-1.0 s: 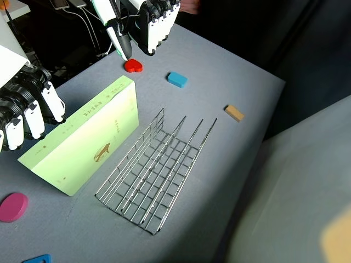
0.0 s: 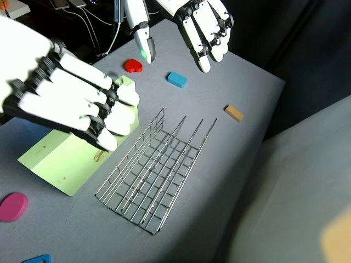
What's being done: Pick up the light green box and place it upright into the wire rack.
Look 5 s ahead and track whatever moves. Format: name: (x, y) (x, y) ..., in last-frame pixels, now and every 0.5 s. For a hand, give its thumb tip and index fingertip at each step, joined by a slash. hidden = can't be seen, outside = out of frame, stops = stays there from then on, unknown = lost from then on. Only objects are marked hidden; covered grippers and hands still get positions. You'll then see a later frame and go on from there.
light green box: (84, 137) (84, 137) (84, 137) (84, 137) (86, 138) (87, 139) (88, 140) (81, 130) (79, 122) (96, 122) (113, 122)
left robot hand: (112, 76)/(135, 101) (129, 74)/(145, 93) (138, 78)/(149, 95) (120, 90)/(148, 105) (113, 95)/(141, 109) (106, 100)/(135, 112) (100, 105)/(128, 116) (95, 88)/(128, 98) (94, 74)/(131, 83) (112, 72)/(148, 81) (130, 71)/(165, 79)
right robot hand: (150, 61)/(206, 71) (160, 59)/(215, 66) (165, 55)/(218, 62) (164, 54)/(217, 61) stops

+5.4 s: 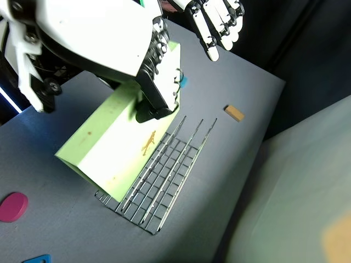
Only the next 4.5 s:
light green box: (127, 123) (134, 136) (139, 144) (142, 147) stops
left robot hand: (144, 70)/(179, 77) (149, 89)/(180, 96) (152, 102)/(180, 111) (153, 109)/(180, 118) (153, 110)/(181, 120) (148, 106)/(185, 120) (151, 76)/(174, 98) (118, 79)/(137, 98) (74, 91)/(94, 103) (39, 101)/(59, 107)
right robot hand: (165, 51)/(214, 59) (165, 52)/(214, 60) (166, 52)/(215, 60) (167, 53)/(216, 61) (167, 54)/(217, 62) (167, 57)/(217, 66) (168, 65)/(218, 74) (161, 68)/(202, 74) (152, 70)/(181, 72) (145, 71)/(164, 70)

